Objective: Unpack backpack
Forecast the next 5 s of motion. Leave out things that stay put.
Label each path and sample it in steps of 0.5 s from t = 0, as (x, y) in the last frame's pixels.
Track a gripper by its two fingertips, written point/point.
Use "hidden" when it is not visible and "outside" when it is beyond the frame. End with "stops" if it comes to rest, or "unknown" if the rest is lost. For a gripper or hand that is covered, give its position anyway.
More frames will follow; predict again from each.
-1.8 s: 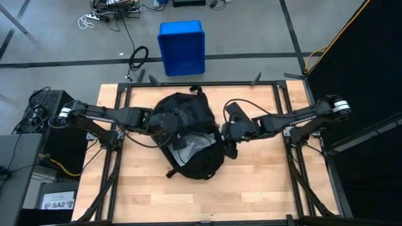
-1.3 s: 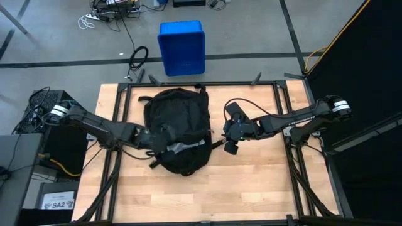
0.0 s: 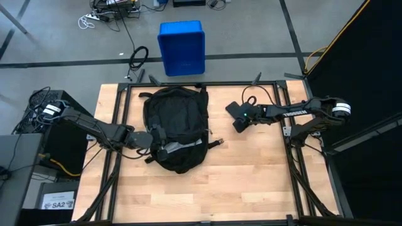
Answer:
black smartphone: (238, 114) (238, 114) (238, 113) (239, 113) (233, 116) (222, 126) (216, 147) (203, 150) (190, 148) hidden hidden
robot's left gripper: (177, 135)/(177, 135) (177, 135)/(177, 135) (177, 135)/(177, 135) (177, 135)/(177, 135) (177, 135)/(177, 135) (177, 135)/(177, 135) (177, 135)/(177, 135) (182, 132)/(182, 132) (184, 126)/(184, 126) (187, 129)/(187, 129) (186, 131)/(186, 131)
robot's right gripper: (236, 122)/(246, 114) (232, 119)/(242, 110) (239, 122)/(249, 114) (241, 124)/(250, 118) (235, 127)/(243, 121) (226, 133)/(231, 128) (225, 155)/(229, 149) (215, 159)/(213, 151) (202, 158)/(202, 147) (189, 132)/(194, 121) (195, 141)/(198, 133)

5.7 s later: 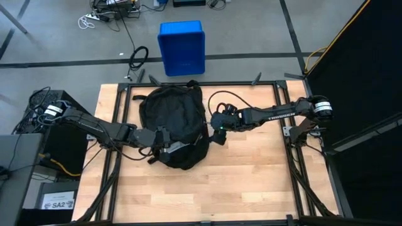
black backpack: (175, 126) (175, 126) (175, 126) (175, 126) (175, 126) (175, 127) (178, 129) (180, 132) (182, 132) stops
robot's left gripper: (182, 138)/(182, 138) (184, 133)/(184, 145) (190, 132)/(190, 147) (202, 140)/(203, 154) (203, 141)/(204, 154) (203, 141)/(204, 154) (203, 149)/(201, 162) (208, 151)/(206, 162) (209, 152)/(207, 159) stops
robot's right gripper: (214, 128)/(217, 120) (212, 128)/(214, 121) (211, 127)/(213, 120) (211, 126)/(213, 120) (210, 128)/(212, 124) (209, 137)/(209, 136) (205, 153)/(205, 153) (203, 159)/(203, 159) (208, 164)/(208, 164) stops

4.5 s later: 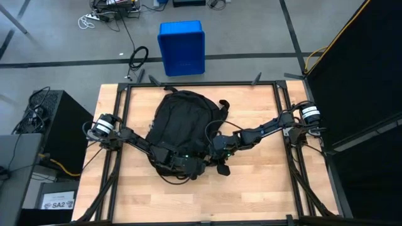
robot's left gripper: (211, 152)/(209, 159) (211, 154)/(209, 159) (209, 151)/(207, 156) (213, 155)/(212, 160) (211, 156)/(211, 156) (208, 153)/(208, 153) (205, 153)/(205, 153) (206, 152)/(206, 152) (208, 152)/(208, 152) (206, 157)/(206, 157) (201, 163)/(201, 163)
robot's right gripper: (208, 166)/(208, 166) (208, 167)/(208, 167) (208, 168)/(208, 168) (207, 168)/(207, 168) (205, 168)/(205, 168) (212, 176)/(210, 171) (210, 156)/(210, 147) (208, 150)/(207, 144) (206, 150)/(205, 143) (207, 143)/(207, 142) (211, 140)/(211, 140)

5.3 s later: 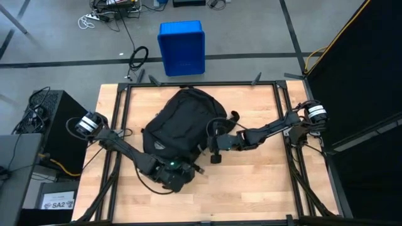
black backpack: (184, 127) (180, 126) (179, 125) (179, 125) (179, 125) (179, 125) (179, 124) (181, 123) (185, 121) (195, 124) (205, 124)
robot's left gripper: (199, 155)/(199, 155) (196, 157)/(196, 157) (200, 155)/(199, 160) (201, 145)/(199, 151) (202, 143)/(200, 148) (196, 155)/(197, 163) (194, 149)/(198, 156) (194, 142)/(198, 148) (195, 145)/(196, 146) (184, 158)/(184, 158) (169, 158)/(169, 158)
robot's right gripper: (202, 141)/(202, 141) (196, 137)/(196, 137) (194, 136)/(194, 136) (194, 136)/(194, 136) (194, 137)/(194, 137) (194, 136)/(194, 136) (193, 136)/(193, 136) (193, 138)/(193, 138) (194, 139)/(194, 139) (206, 143)/(206, 143) (230, 139)/(230, 139)

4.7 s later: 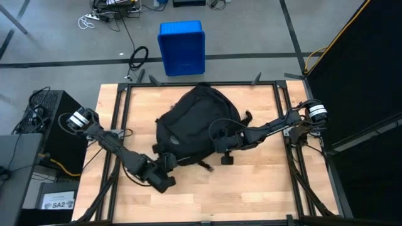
black backpack: (199, 126) (209, 123) (208, 127) (212, 129) (214, 123) (217, 123) (224, 131) (225, 134) (225, 135) (225, 135) (224, 130)
robot's left gripper: (177, 160)/(177, 160) (173, 161)/(173, 161) (184, 162)/(184, 162) (200, 150)/(200, 150) (207, 148)/(207, 148) (197, 146)/(197, 146) (178, 139)/(178, 139) (182, 138)/(182, 138) (189, 138)/(189, 138) (189, 134)/(189, 134) (189, 138)/(189, 138)
robot's right gripper: (215, 145)/(215, 145) (229, 141)/(229, 141) (217, 153)/(217, 147) (202, 169)/(202, 158) (206, 144)/(209, 135) (213, 147)/(213, 146) (233, 158)/(233, 158) (235, 162)/(235, 159) (218, 175)/(218, 161) (191, 172)/(192, 160) (215, 160)/(216, 152)

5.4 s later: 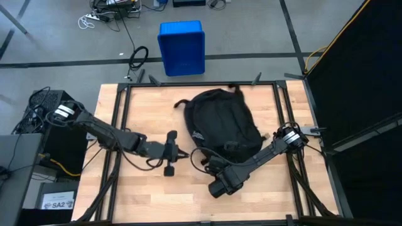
black backpack: (224, 127) (210, 122) (209, 119) (206, 118) (208, 119) (211, 119) (212, 119) (213, 118) (216, 119) (216, 121) (214, 123)
robot's left gripper: (189, 154)/(189, 154) (196, 164)/(196, 164) (206, 162)/(206, 162) (205, 155)/(205, 155) (206, 147)/(206, 147) (209, 140)/(209, 140) (211, 138)/(211, 138) (209, 141)/(209, 141) (189, 133)/(189, 133) (194, 141)/(194, 142) (196, 140)/(196, 149)
robot's right gripper: (223, 155)/(224, 148) (214, 152)/(215, 145) (216, 142)/(217, 135) (210, 143)/(211, 137) (214, 134)/(216, 130) (215, 141)/(215, 135) (211, 152)/(213, 140) (213, 145)/(213, 143) (221, 148)/(221, 148) (220, 152)/(220, 149) (210, 171)/(210, 155)

